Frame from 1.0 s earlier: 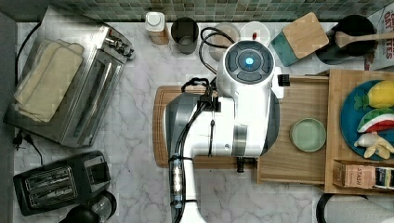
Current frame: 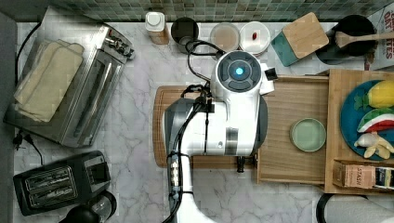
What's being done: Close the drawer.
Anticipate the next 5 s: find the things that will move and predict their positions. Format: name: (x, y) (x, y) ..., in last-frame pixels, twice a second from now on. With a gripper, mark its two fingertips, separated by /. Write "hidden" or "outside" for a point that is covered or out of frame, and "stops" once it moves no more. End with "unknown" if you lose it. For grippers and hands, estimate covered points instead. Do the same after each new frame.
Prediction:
wooden drawer with black handle: (291, 128) (291, 128) (291, 128) (291, 128) (291, 128) (293, 128) (307, 128) (323, 129) (337, 129) (351, 130) (353, 130)
small green bowl: (308, 135) (308, 135) (308, 135) (308, 135) (308, 135) (309, 135) (321, 136) hidden hidden hidden hidden
gripper: (228, 102)/(223, 100) (220, 97)/(214, 96) (217, 101)/(212, 100) (217, 111)/(212, 111) (218, 118)/(213, 118) (233, 118)/(228, 119) (253, 120)/(248, 120) (277, 121)/(272, 122) (303, 121)/(298, 122) stops

